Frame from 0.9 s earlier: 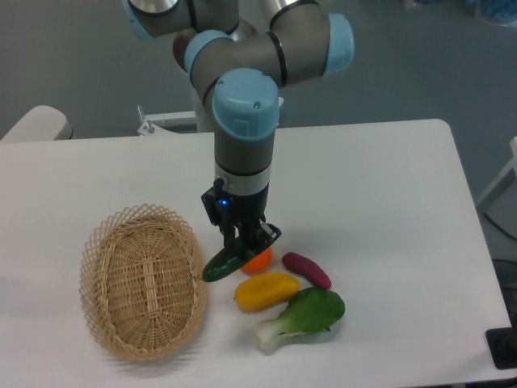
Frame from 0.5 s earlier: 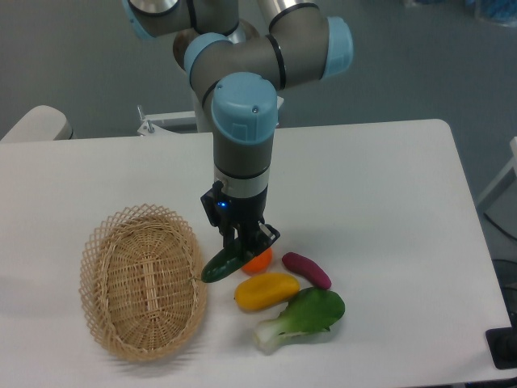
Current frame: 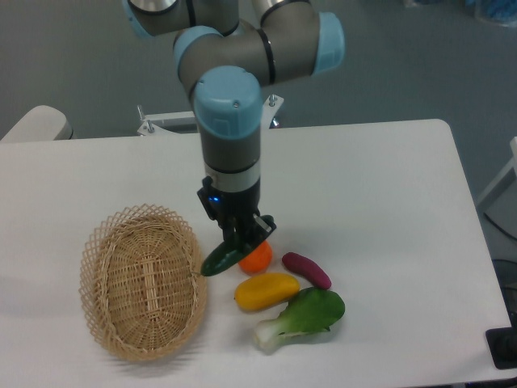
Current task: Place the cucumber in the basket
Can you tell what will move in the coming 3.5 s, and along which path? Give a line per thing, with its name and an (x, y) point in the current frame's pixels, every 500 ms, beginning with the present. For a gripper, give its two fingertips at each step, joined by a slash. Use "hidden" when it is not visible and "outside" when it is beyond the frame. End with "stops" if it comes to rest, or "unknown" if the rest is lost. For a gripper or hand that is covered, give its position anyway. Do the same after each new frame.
dark green cucumber: (233, 249) (192, 250) (156, 252) (136, 258) (131, 271) stops
gripper: (249, 247)/(244, 243) (207, 239)/(201, 237) (154, 251)/(149, 249) (135, 259)/(130, 257) (135, 267)/(119, 261) (157, 288)/(119, 271) (241, 295)/(205, 268) (322, 276)/(295, 238)

